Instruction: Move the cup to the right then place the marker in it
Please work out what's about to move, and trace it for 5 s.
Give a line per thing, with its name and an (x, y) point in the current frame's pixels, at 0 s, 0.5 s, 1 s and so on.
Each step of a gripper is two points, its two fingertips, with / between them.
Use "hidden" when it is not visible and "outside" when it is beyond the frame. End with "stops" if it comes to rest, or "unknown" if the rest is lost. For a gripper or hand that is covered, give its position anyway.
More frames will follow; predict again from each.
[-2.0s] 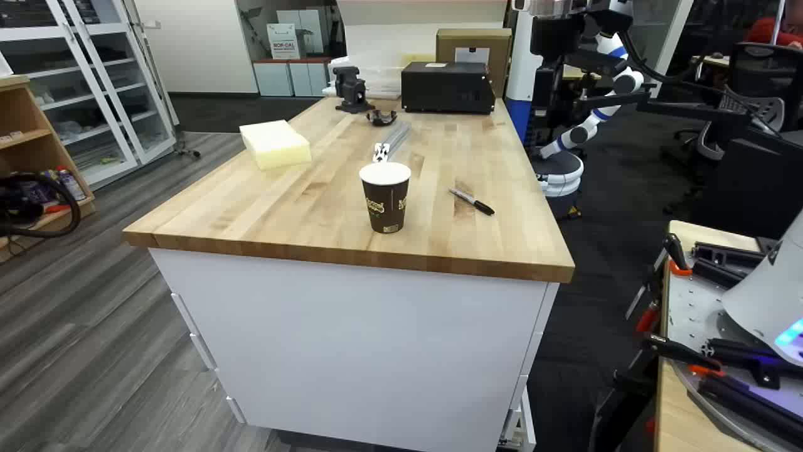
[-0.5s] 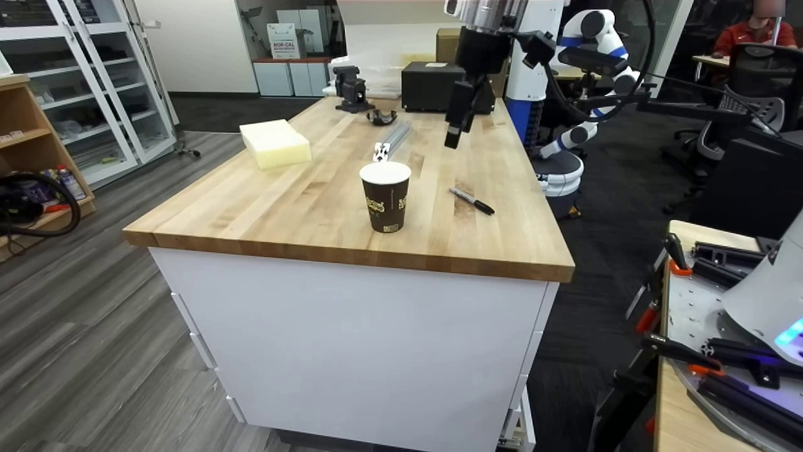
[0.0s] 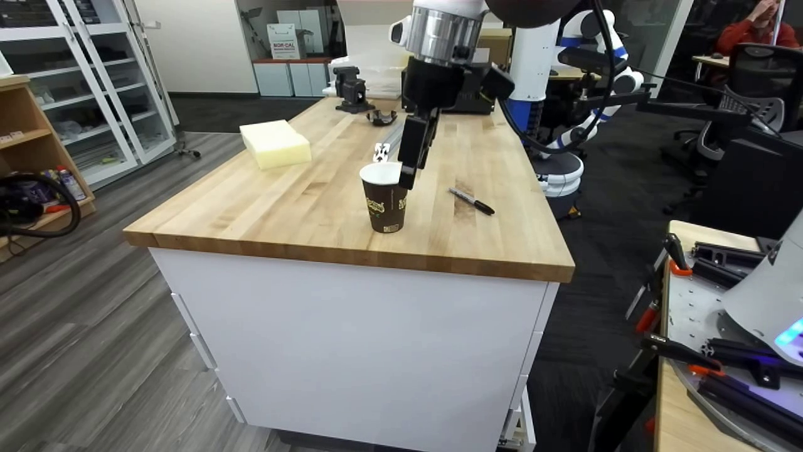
brown paper cup: (385, 197) (385, 197) (385, 197) (383, 196) (383, 196) (383, 196) (383, 196) (383, 196) (386, 192) (393, 186) (404, 175)
gripper: (417, 167)/(405, 186) (413, 163)/(399, 181) (405, 168)/(390, 187) (396, 135)/(378, 149) (399, 140)/(383, 152) (403, 144)/(390, 156) (403, 154)/(392, 166) (400, 172)/(393, 181) (396, 179)/(395, 181) (395, 174)/(394, 175) (408, 157)/(407, 158)

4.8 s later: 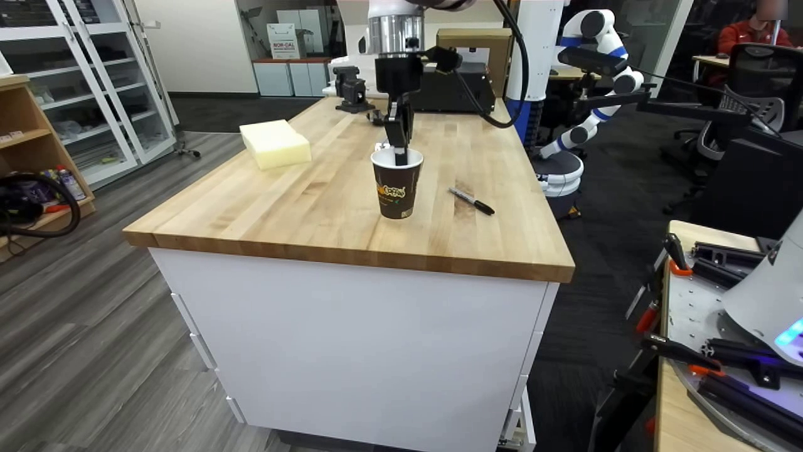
brown paper cup: (397, 182) (416, 165) (436, 147) (457, 130) (470, 120) (466, 129) (464, 139) stops
gripper: (403, 165)/(402, 166) (414, 147)/(414, 147) (432, 131)/(431, 131) (468, 116)/(467, 116) (484, 106)/(483, 106) (477, 118)/(476, 119) (476, 123)/(470, 126) (467, 105)/(451, 111) (444, 96)/(426, 103) (451, 124)/(435, 132) (470, 137)/(450, 147)

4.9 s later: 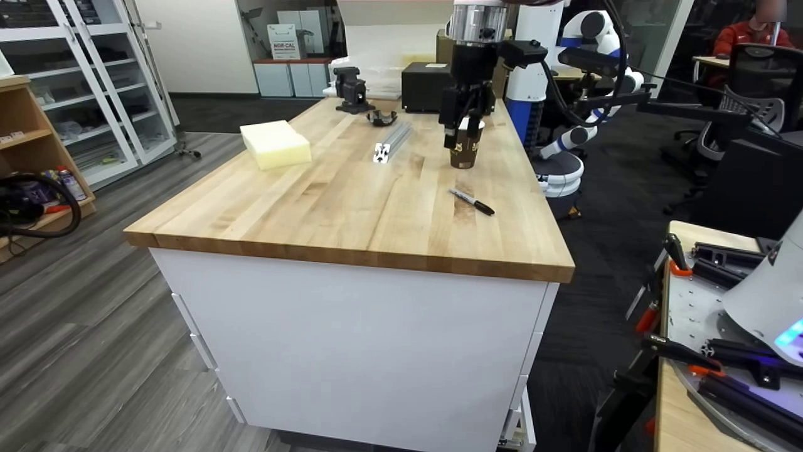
black and grey marker: (472, 201) (472, 201) (472, 201) (472, 201) (472, 201) (472, 201) (472, 201) (472, 201) (471, 202) (471, 203) (468, 184)
gripper: (470, 137)/(451, 147) (475, 142)/(451, 153) (475, 163)/(448, 175) (476, 178)/(450, 190) (473, 190)/(456, 199) (478, 197)/(461, 207) (483, 195)/(459, 209) (474, 193)/(453, 205) (464, 197)/(456, 202) (462, 198)/(458, 200) (464, 186)/(461, 188)

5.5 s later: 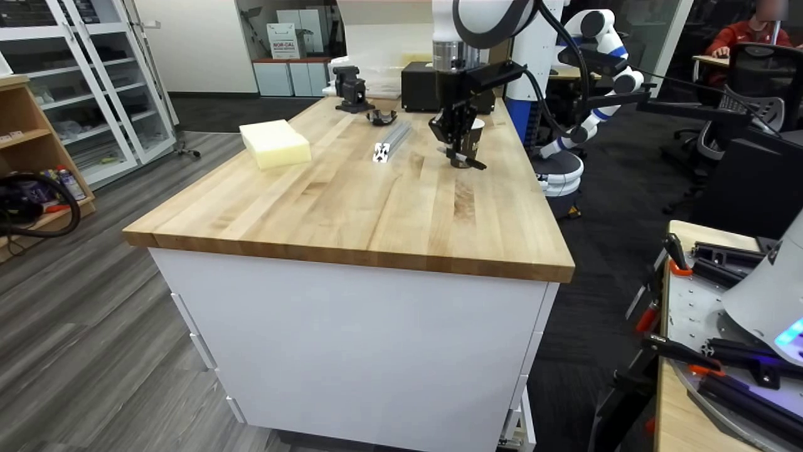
black and grey marker: (463, 158) (463, 145) (463, 133) (463, 123) (463, 121) (459, 119) (455, 117) (452, 114) stops
gripper: (455, 155)/(452, 156) (457, 131)/(453, 132) (456, 125)/(453, 126) (456, 119)/(453, 120) (457, 118)/(454, 119) (453, 120)/(449, 121) (450, 114)/(446, 116) (448, 111)/(445, 113) (446, 118)/(442, 119) (443, 119)/(439, 120) (439, 112)/(436, 114)

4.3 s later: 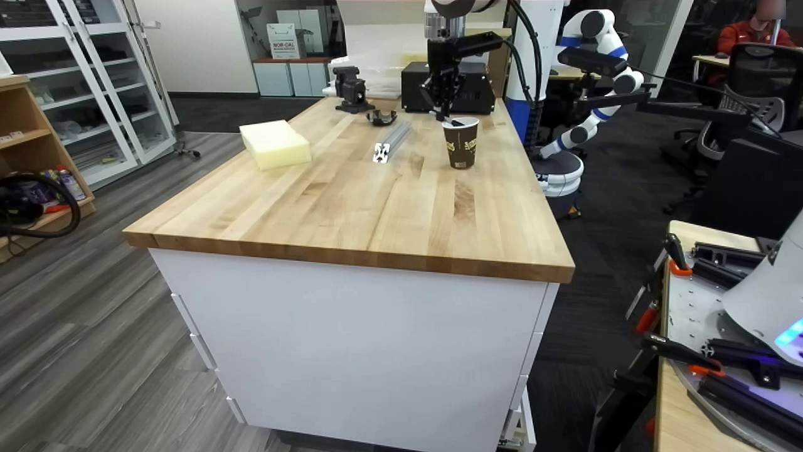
black and grey marker: (449, 121) (447, 116) (445, 110) (444, 105) (449, 104) (455, 109) (462, 113) (462, 113) (461, 111) stops
gripper: (445, 118)/(441, 120) (439, 116)/(435, 117) (442, 108)/(439, 109) (441, 102)/(437, 103) (445, 101)/(442, 102) (451, 104)/(447, 105) (458, 109)/(454, 110) (458, 110)/(455, 111) (458, 104)/(454, 105) stops

